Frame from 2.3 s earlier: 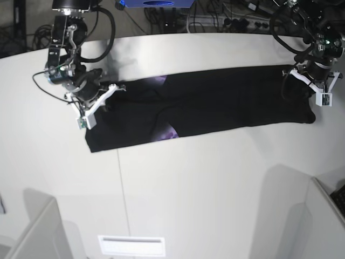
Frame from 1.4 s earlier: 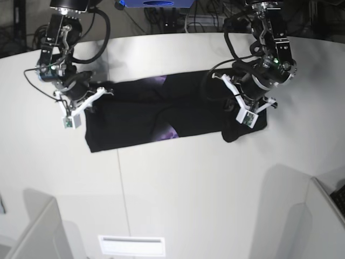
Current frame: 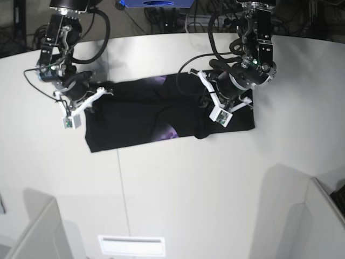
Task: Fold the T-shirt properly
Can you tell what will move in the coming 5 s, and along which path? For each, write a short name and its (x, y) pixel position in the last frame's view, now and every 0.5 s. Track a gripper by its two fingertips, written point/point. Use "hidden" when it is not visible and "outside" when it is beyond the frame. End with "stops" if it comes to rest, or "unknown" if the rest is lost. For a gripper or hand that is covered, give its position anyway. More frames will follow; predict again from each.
black T-shirt with sun print: (168, 109) (167, 108) (167, 108) (167, 108) (167, 108) (167, 108) (167, 108) (169, 108) (172, 108) (176, 107) (190, 106)
robot's left gripper: (199, 106)/(197, 105) (196, 106)/(194, 104) (201, 108)/(189, 102) (214, 112)/(203, 107) (298, 83)/(298, 83) (285, 75)/(285, 75) (266, 89)/(266, 89) (247, 100)/(247, 100) (226, 101)/(226, 101) (233, 99)/(233, 99) (237, 96)/(237, 96)
robot's right gripper: (98, 115)/(98, 115) (98, 115)/(98, 115) (98, 115)/(98, 115) (97, 115)/(97, 115) (85, 130)/(69, 126) (93, 130)/(79, 124) (106, 125)/(93, 121) (100, 125)/(99, 124) (107, 135)/(104, 135) (141, 128)/(139, 128) (181, 125)/(178, 126)

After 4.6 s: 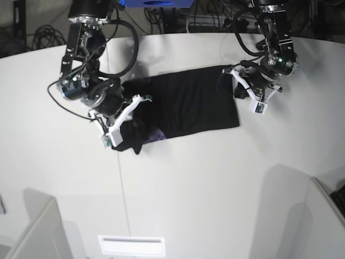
black T-shirt with sun print: (177, 107) (193, 105) (199, 103) (202, 102) (204, 100) (204, 101) (206, 100) (209, 98) stops
robot's left gripper: (235, 97)/(235, 97) (237, 96)/(237, 96) (237, 95)/(237, 95) (238, 91)/(238, 91) (246, 86)/(246, 86) (271, 61)/(271, 61) (282, 60)/(282, 60) (282, 59)/(282, 59) (278, 71)/(278, 71) (279, 84)/(255, 84) (251, 95)/(232, 97)
robot's right gripper: (143, 128)/(141, 129) (190, 122)/(188, 123) (211, 116)/(209, 117) (222, 110)/(219, 112) (226, 106)/(223, 107) (226, 108)/(222, 109) (247, 104)/(228, 112) (279, 83)/(263, 100) (199, 131)/(199, 131) (150, 123)/(150, 123) (143, 112)/(143, 112)

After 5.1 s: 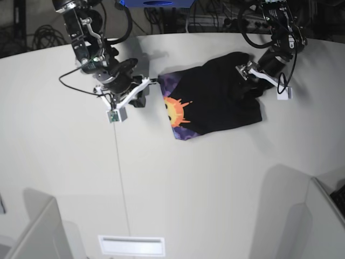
black T-shirt with sun print: (210, 97) (206, 95) (201, 92) (188, 90) (181, 90) (177, 92) (174, 92) stops
robot's left gripper: (251, 97)/(233, 100) (233, 96)/(229, 97) (222, 99)/(218, 98) (202, 105)/(199, 101) (188, 111)/(187, 106) (175, 114)/(175, 109) (169, 109)/(170, 103) (169, 109)/(170, 104) (166, 132)/(168, 102) (174, 165)/(162, 134) (204, 127)/(204, 127)
robot's right gripper: (142, 110)/(142, 110) (120, 109)/(120, 109) (98, 105)/(98, 105) (69, 84)/(69, 84) (69, 74)/(69, 74) (75, 73)/(75, 73) (75, 72)/(75, 72) (75, 72)/(75, 72) (75, 74)/(75, 74) (73, 79)/(73, 79) (67, 72)/(67, 72)

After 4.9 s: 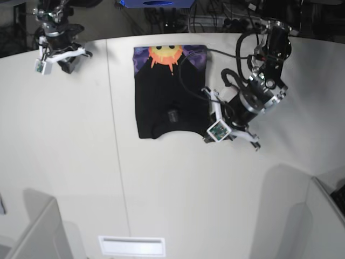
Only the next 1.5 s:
robot's left gripper: (203, 140)/(203, 140) (223, 87)/(223, 87) (228, 29)/(228, 29) (228, 1)/(228, 1)
robot's right gripper: (68, 76)/(68, 76) (67, 65)/(67, 65) (72, 18)/(72, 18) outside

